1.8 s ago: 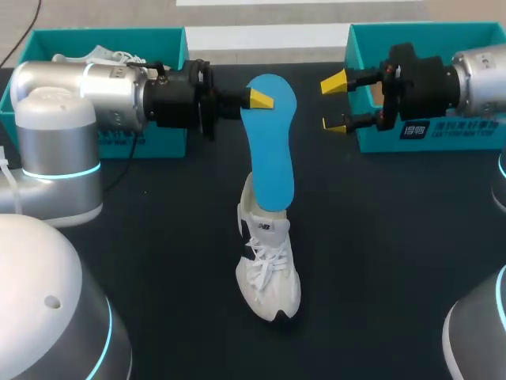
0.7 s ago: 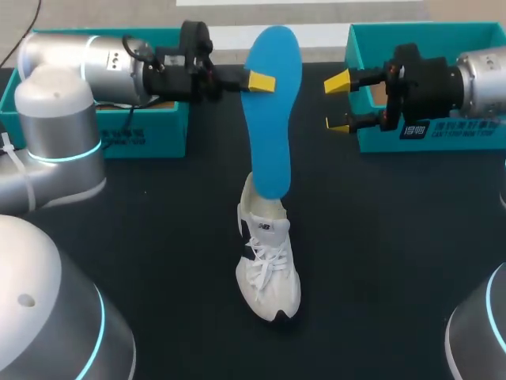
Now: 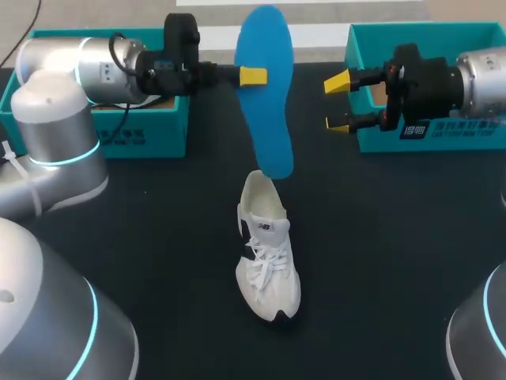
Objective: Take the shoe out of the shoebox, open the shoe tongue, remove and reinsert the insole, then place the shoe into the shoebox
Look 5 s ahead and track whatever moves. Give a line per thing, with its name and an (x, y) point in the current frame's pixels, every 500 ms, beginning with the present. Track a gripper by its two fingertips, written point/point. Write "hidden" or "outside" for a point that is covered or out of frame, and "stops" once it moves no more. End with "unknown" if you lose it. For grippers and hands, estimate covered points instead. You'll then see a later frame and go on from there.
black and blue insole: (266, 89) (261, 82) (256, 75) (251, 72) (250, 83) (248, 93) (249, 102) (252, 105) (258, 100) (271, 97) (274, 97)
robot's left gripper: (267, 78)/(266, 79) (255, 79)/(254, 81) (253, 76)/(252, 80) (253, 77)/(252, 81) (249, 84)/(249, 87) (250, 102)/(250, 105) (251, 113)/(251, 116) (253, 115)/(253, 117) (260, 111)/(260, 113) (275, 107)/(275, 109) (277, 106)/(277, 109)
robot's right gripper: (324, 94)/(326, 125) (324, 93)/(326, 125) (324, 94)/(326, 125) (324, 94)/(326, 125) (324, 94)/(326, 125) (324, 94)/(326, 125) (324, 94)/(326, 125) (314, 98)/(317, 130) (286, 106)/(289, 128) (275, 117)/(276, 127) (272, 120)/(273, 122)

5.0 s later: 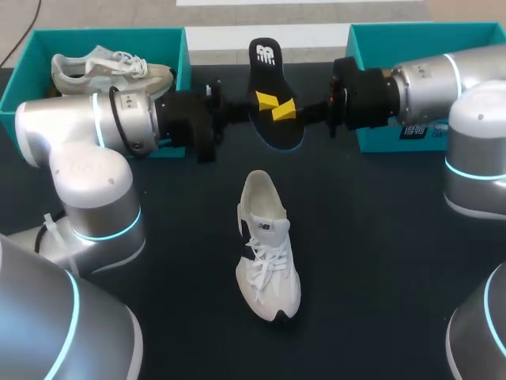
black and blue insole: (274, 97) (279, 97) (283, 89) (287, 81) (287, 75) (287, 74) (281, 83) (272, 95) (270, 100) (266, 113) (263, 127)
robot's left gripper: (277, 106)/(277, 109) (264, 95)/(261, 115) (239, 77)/(230, 120) (228, 97)/(214, 142) (228, 109)/(211, 151) (228, 108)/(211, 150) (222, 128)/(203, 168) (216, 168)/(203, 206) (215, 184)/(206, 223) (224, 186)/(217, 225) (232, 186)/(227, 225)
robot's right gripper: (272, 120)/(273, 122) (277, 119)/(277, 121) (283, 122)/(284, 123) (285, 119)/(285, 119) (285, 116)/(285, 116) (285, 116)/(285, 116) (281, 124)/(281, 124) (268, 139)/(268, 138) (266, 147)/(266, 146) (257, 170)/(257, 169) (257, 172)/(257, 171)

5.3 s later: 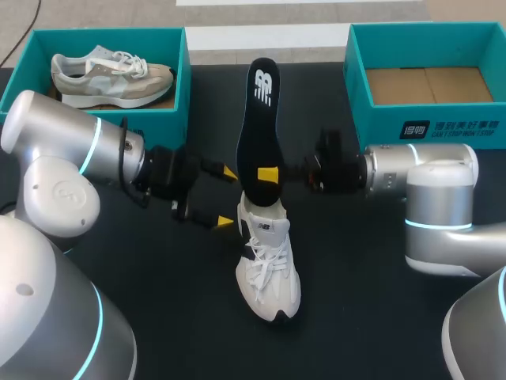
black and blue insole: (261, 135) (256, 147) (256, 158) (257, 165) (256, 167) (254, 160) (255, 169) (259, 173) (259, 173) (259, 173) (259, 177)
robot's right gripper: (257, 177)/(257, 176) (253, 187)/(253, 186) (253, 196)/(253, 195) (252, 207)/(253, 207) (254, 203)/(254, 202) (253, 198)/(253, 198) (255, 210)/(255, 210) (256, 212)/(256, 210) (254, 207)/(257, 200) (253, 195)/(256, 188) (255, 199)/(255, 199)

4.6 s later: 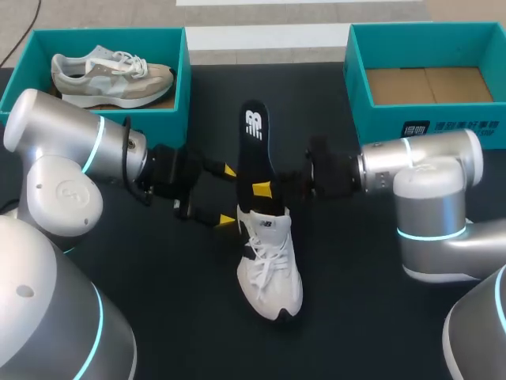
black and blue insole: (259, 173) (259, 178) (260, 183) (260, 190) (261, 201) (263, 202) (264, 211) (265, 220) (264, 230) (266, 228) (266, 238)
robot's right gripper: (253, 193)/(255, 187) (255, 203)/(256, 203) (255, 211)/(256, 210) (258, 198)/(259, 196) (257, 213)/(257, 212) (256, 198)/(257, 197) (257, 218)/(258, 218) (259, 202)/(260, 200) (261, 213)/(261, 213) (261, 199)/(264, 195) (260, 205)/(261, 205)

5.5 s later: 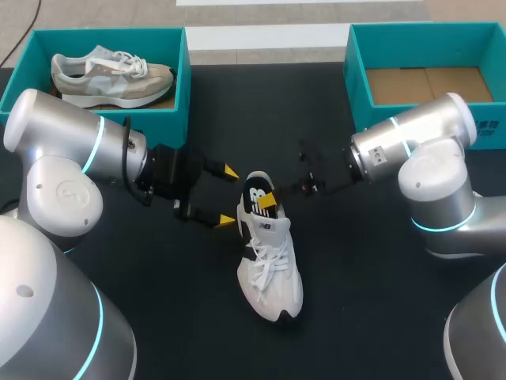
robot's left gripper: (235, 184)/(232, 222) (235, 184)/(232, 222) (235, 184)/(232, 222) (235, 184)/(232, 222) (235, 184)/(232, 222) (217, 160)/(210, 198) (209, 159)/(201, 197) (201, 146)/(194, 184) (194, 137)/(190, 174) stops
robot's right gripper: (259, 208)/(260, 207) (259, 203)/(259, 203) (260, 208)/(261, 207) (260, 197)/(267, 192) (271, 188)/(277, 185) (278, 193)/(278, 193) (273, 178)/(273, 178) (269, 178)/(269, 178) (274, 180)/(274, 180) (273, 185)/(273, 185) (275, 186)/(275, 186)

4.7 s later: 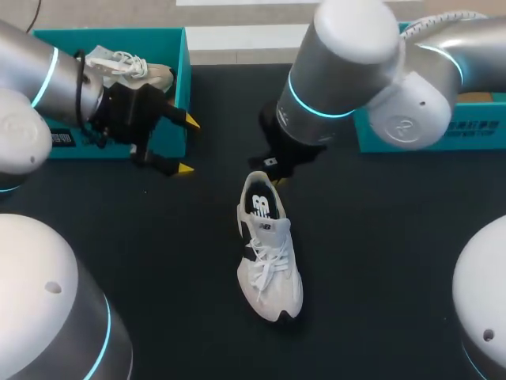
robot's right gripper: (273, 185)/(273, 185) (269, 189)/(269, 189) (261, 210)/(261, 210) (266, 222)/(266, 222) (267, 212)/(267, 212) (269, 211)/(269, 211) (259, 216)/(259, 216) (259, 215)/(259, 215) (268, 224)/(268, 224) (254, 228)/(275, 225) (247, 233)/(289, 227)

